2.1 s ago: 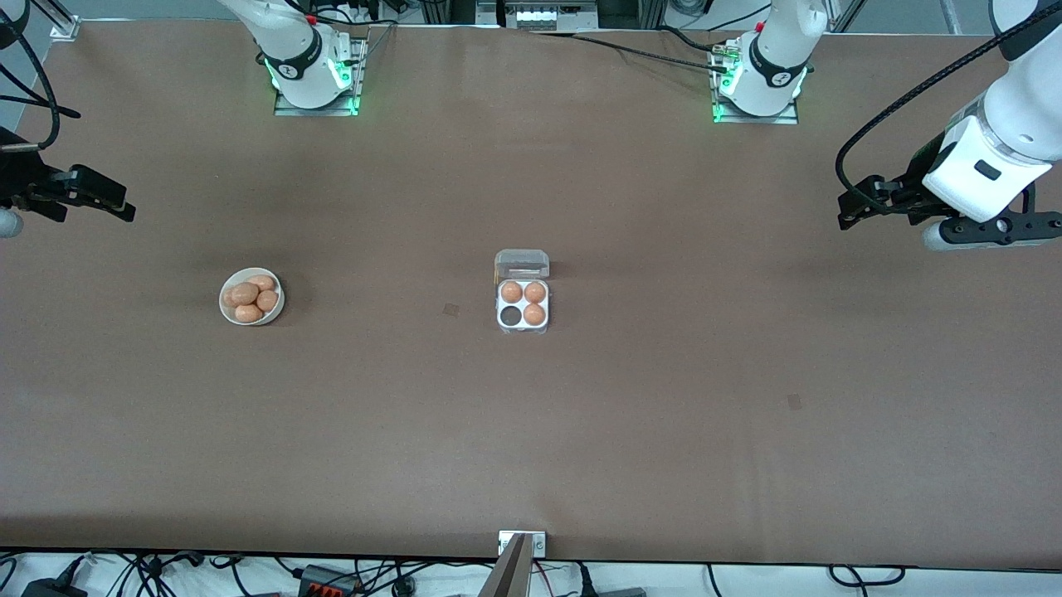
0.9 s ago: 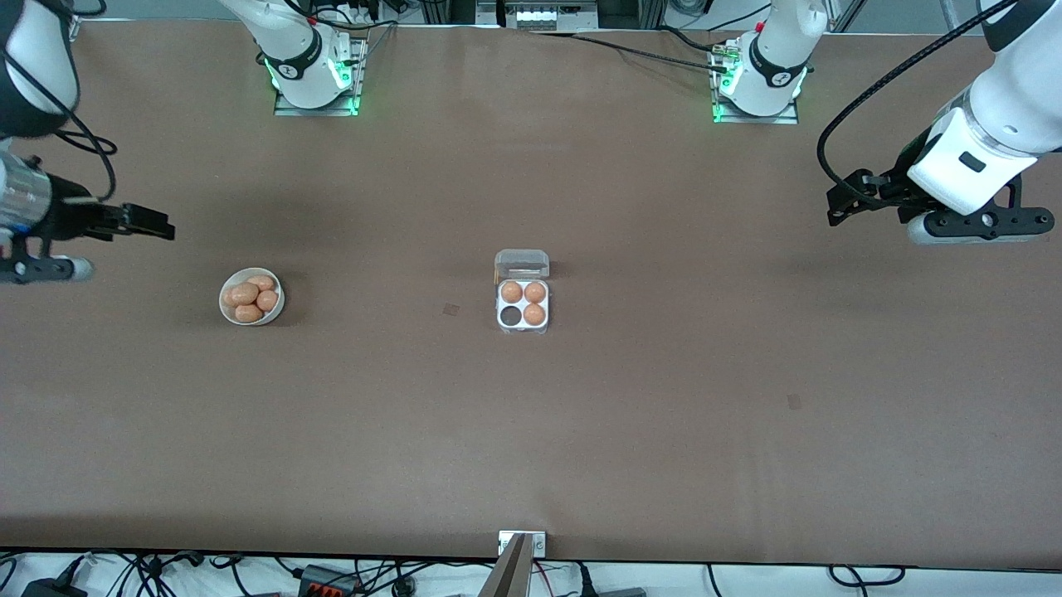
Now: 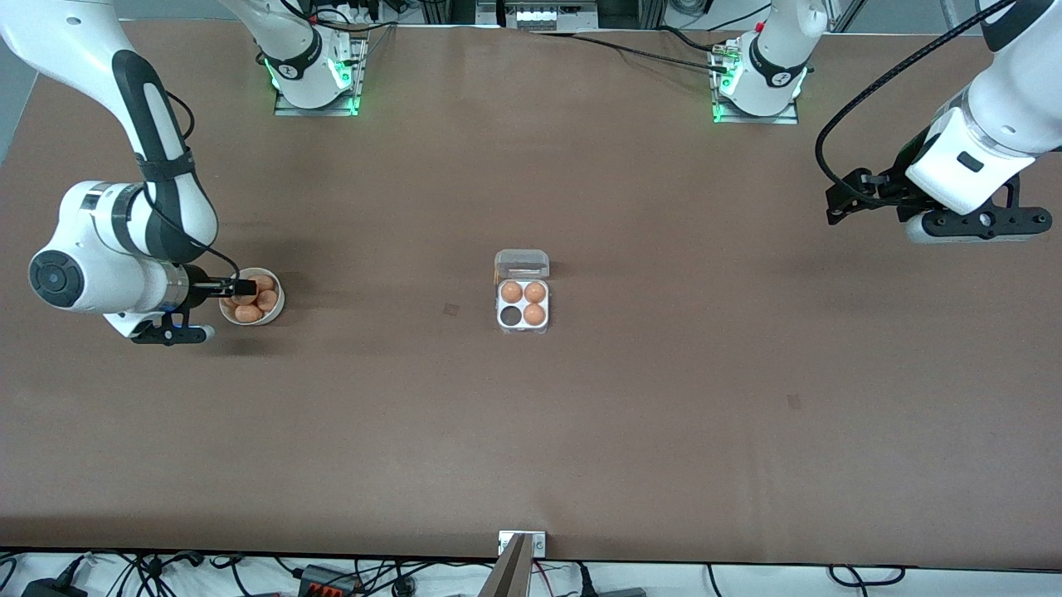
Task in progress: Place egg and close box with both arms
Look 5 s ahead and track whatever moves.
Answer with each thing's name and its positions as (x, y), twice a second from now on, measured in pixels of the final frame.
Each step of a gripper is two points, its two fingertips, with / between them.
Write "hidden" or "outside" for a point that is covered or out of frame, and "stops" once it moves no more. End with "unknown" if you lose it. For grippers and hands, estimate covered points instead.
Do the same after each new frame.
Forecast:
brown egg: (244, 294) (244, 294) (244, 294) (244, 294) (241, 297) (332, 308) (433, 317) (490, 328) (507, 322) stops
robot's right gripper: (206, 289)/(250, 289) (220, 290)/(258, 290) (229, 293)/(256, 293) (233, 294)/(255, 293) (220, 307)/(244, 305) (311, 318)/(338, 318) (419, 324)/(445, 327) (481, 330)/(505, 333) (496, 322)/(519, 324) stops

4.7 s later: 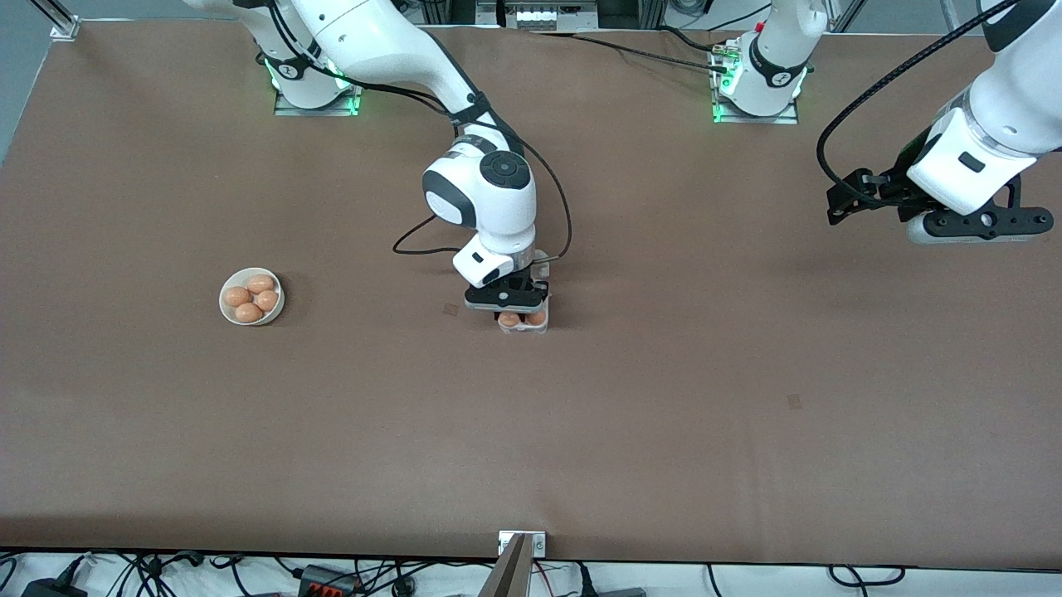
robot's left gripper: (832, 219)/(897, 216) (832, 219)/(897, 216) (832, 219)/(897, 216) (831, 218)/(896, 216) (829, 215)/(894, 213) (827, 214)/(892, 212) (824, 209)/(889, 207) (823, 208)/(883, 207) (805, 204)/(837, 205) (691, 181)/(694, 182) (587, 209)/(588, 209)
robot's right gripper: (497, 318)/(520, 320) (493, 314)/(521, 316) (481, 317)/(527, 320) (420, 322)/(469, 332) (326, 307)/(381, 311) (200, 281)/(260, 277) (109, 254)/(169, 248) (65, 205)/(126, 203) (64, 192)/(127, 192) stops

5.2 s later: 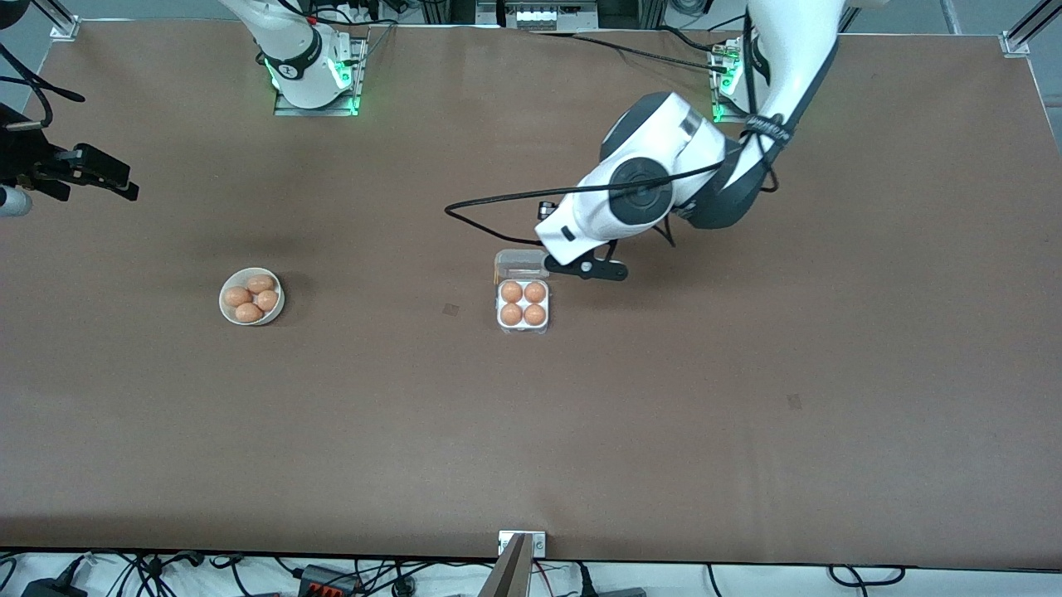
robot's left gripper: (566, 220)/(567, 221) (538, 216)/(539, 216) (517, 216)/(518, 216) (520, 225)/(521, 225) (524, 231)/(525, 231) (522, 240)/(523, 240) (524, 255)/(524, 255) (524, 267)/(525, 267) (529, 282)/(529, 282) (562, 310)/(580, 310) (626, 301)/(672, 305)

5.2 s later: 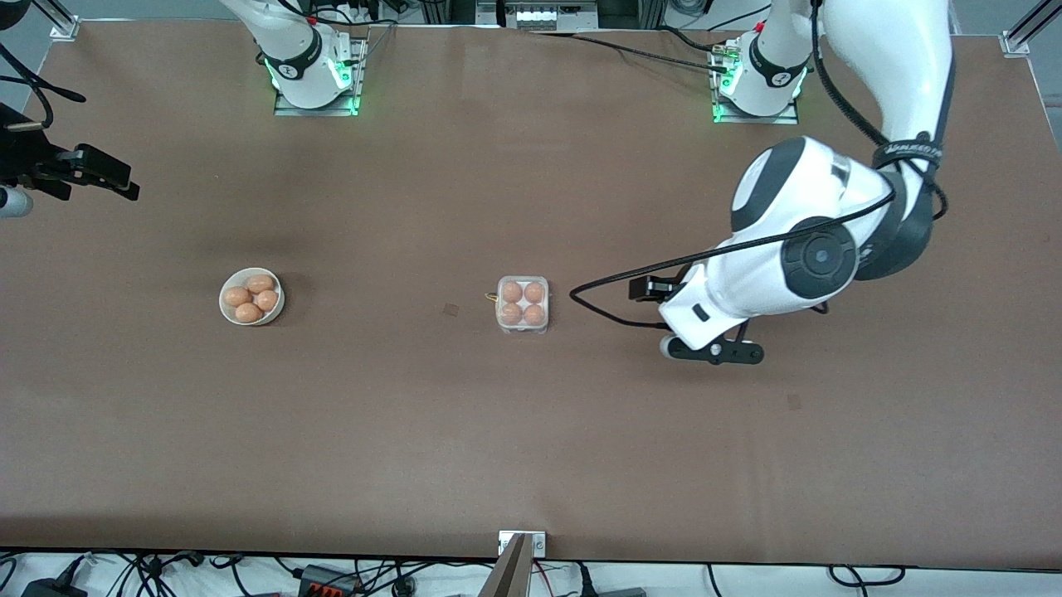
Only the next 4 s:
robot's left gripper: (639, 295)/(693, 300) (717, 290)/(774, 289) (792, 282)/(852, 276) (825, 278)/(887, 267) (856, 264)/(922, 251) (848, 236)/(912, 223) stops

